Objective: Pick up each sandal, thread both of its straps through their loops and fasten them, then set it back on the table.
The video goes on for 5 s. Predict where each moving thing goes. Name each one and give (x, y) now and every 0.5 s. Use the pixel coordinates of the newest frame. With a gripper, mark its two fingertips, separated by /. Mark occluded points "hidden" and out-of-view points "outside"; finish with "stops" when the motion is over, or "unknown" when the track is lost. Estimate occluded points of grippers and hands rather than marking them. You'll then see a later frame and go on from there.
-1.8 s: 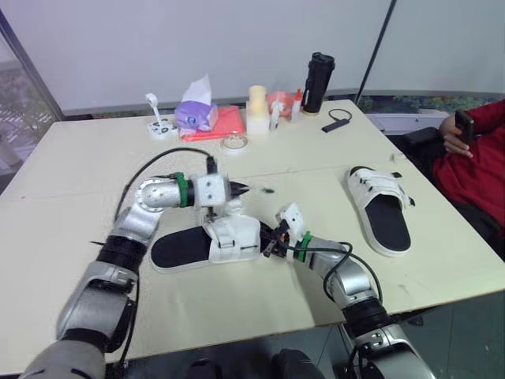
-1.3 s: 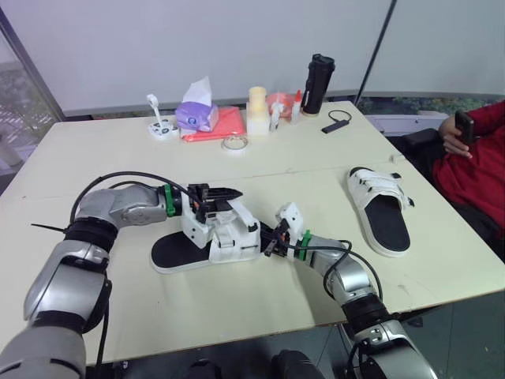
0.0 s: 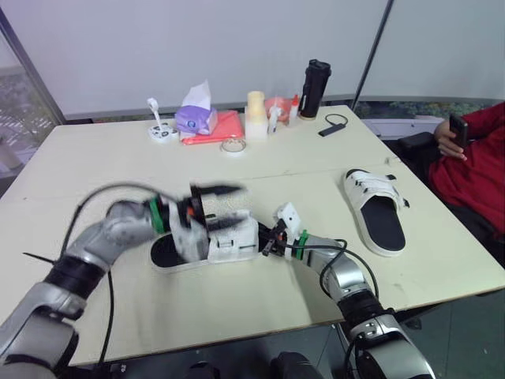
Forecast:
left gripper: (243, 188)/(245, 220) (204, 176)/(217, 188) (215, 189)/(227, 202) (226, 202)/(238, 216) (238, 215)/(248, 230) (251, 214)/(260, 226) (253, 226)/(261, 237) (261, 225)/(265, 227) (254, 225)/(255, 227) (245, 217)/(243, 224) (226, 207)/(225, 225)

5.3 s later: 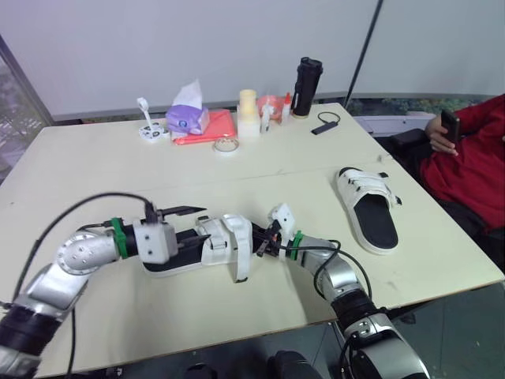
left gripper: (208, 208)/(211, 235) (223, 238)/(231, 256) (233, 264)/(245, 280) (252, 268)/(258, 272) (245, 223)/(250, 221) (245, 212)/(250, 208) (244, 223)/(249, 221) (242, 228)/(247, 227) stops

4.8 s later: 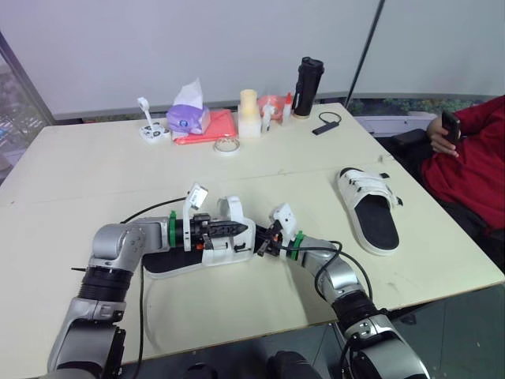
left gripper: (243, 228)/(249, 227) (247, 231)/(252, 231) (244, 239)/(248, 240) (246, 244)/(250, 245) (245, 250)/(248, 253) (241, 251)/(246, 260) (226, 245)/(235, 275) (226, 266)/(240, 292) (239, 263)/(257, 281) (243, 258)/(257, 270) (247, 258)/(252, 261)

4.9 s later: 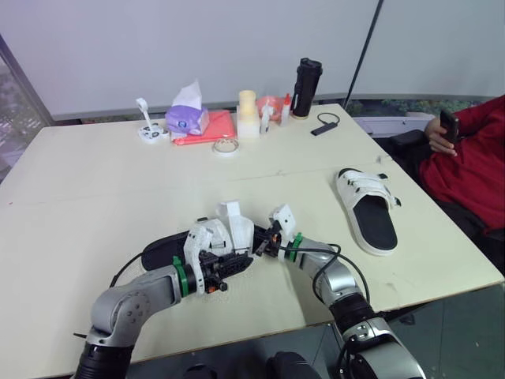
left gripper: (249, 256)/(253, 259) (240, 265)/(245, 267) (240, 255)/(245, 255) (240, 245)/(245, 244) (240, 235)/(245, 232) (238, 208)/(244, 205) (219, 212)/(221, 250) (243, 261)/(225, 289) (259, 261)/(241, 284) (266, 265)/(255, 273) (260, 248)/(256, 251)

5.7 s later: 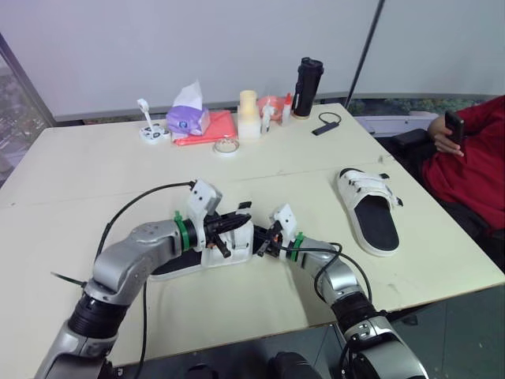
white and black sandal: (208, 248) (208, 248) (208, 249) (208, 248) (208, 248) (208, 248) (209, 248) (211, 246) (215, 244) (221, 243) (243, 238)
left gripper: (247, 216)/(252, 216) (247, 218)/(252, 218) (245, 215)/(250, 214) (241, 204)/(245, 203) (236, 201)/(240, 201) (229, 209)/(233, 211) (214, 215)/(220, 218) (199, 232)/(208, 240) (210, 254)/(220, 264) (230, 248)/(238, 245) (251, 239)/(257, 235)
right gripper: (242, 228)/(242, 237) (242, 229)/(242, 237) (242, 229)/(242, 238) (242, 229)/(242, 238) (242, 229)/(242, 238) (243, 229)/(243, 238) (251, 230)/(251, 237) (278, 225)/(280, 229) (300, 215)/(302, 218) (295, 214)/(297, 217) (299, 219)/(301, 222)

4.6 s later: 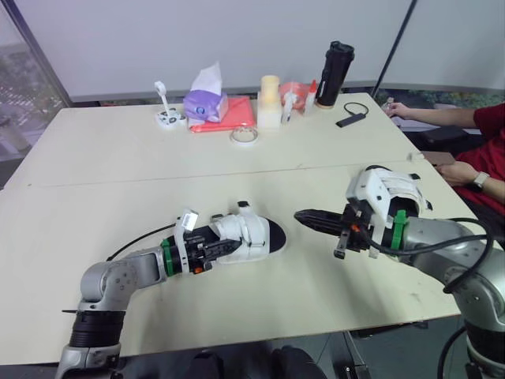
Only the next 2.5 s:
white and black sandal: (223, 243) (240, 226) (231, 178) (237, 182) (233, 185) (231, 187)
left gripper: (234, 247)/(241, 242) (249, 224)/(254, 220) (242, 165)/(245, 161) (247, 169)/(253, 166) (234, 195)/(258, 200) (226, 210)/(261, 220)
right gripper: (294, 214)/(296, 217) (302, 216)/(303, 219) (311, 206)/(313, 209) (309, 211)/(311, 214) (312, 217)/(313, 220) (313, 221)/(315, 224)

